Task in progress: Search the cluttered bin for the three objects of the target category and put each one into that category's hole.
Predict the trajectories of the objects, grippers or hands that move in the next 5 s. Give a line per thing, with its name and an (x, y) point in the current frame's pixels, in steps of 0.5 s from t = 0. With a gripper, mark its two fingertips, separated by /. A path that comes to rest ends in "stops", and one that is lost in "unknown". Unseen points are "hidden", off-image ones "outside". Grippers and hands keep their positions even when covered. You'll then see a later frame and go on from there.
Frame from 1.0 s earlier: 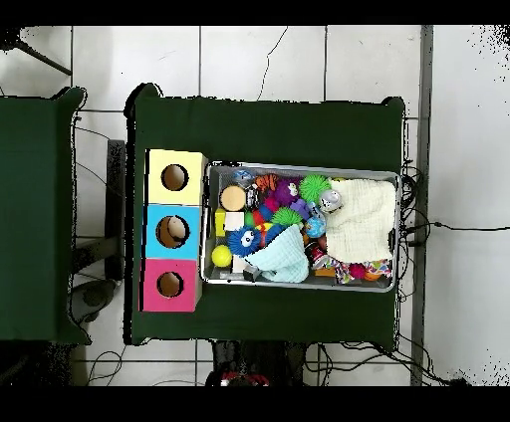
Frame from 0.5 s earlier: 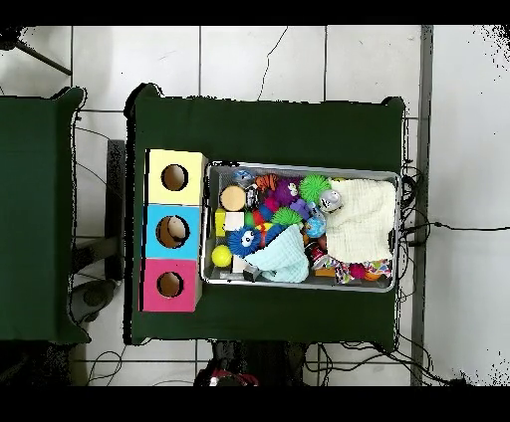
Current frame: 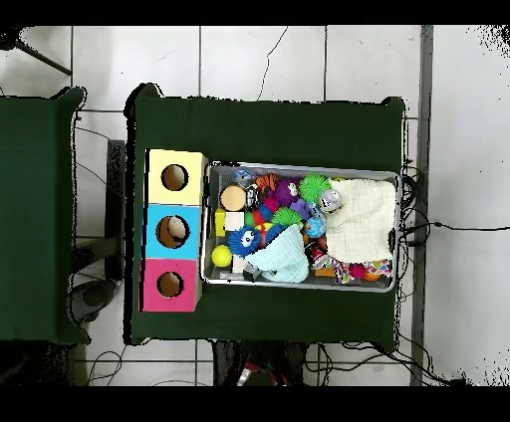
gripper: (257, 356)/(273, 362) (278, 353)/(293, 361) (290, 344)/(305, 352) (305, 324)/(320, 333) (322, 292)/(337, 300) (328, 278)/(343, 285) (328, 285)/(343, 293) (325, 301)/(340, 310) (313, 302)/(328, 310) (297, 298)/(312, 305) (285, 295)/(299, 301)

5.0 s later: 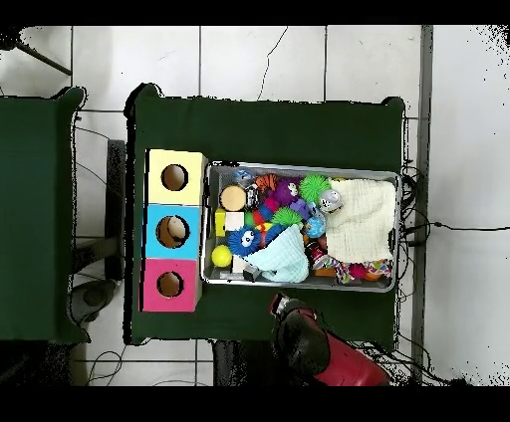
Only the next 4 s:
gripper: (285, 296)/(298, 302) (279, 298)/(293, 304) (286, 289)/(299, 295) (290, 291)/(304, 296) (296, 291)/(309, 297) (301, 284)/(315, 290) (311, 272)/(325, 278) (322, 267)/(338, 274) (325, 263)/(340, 271)

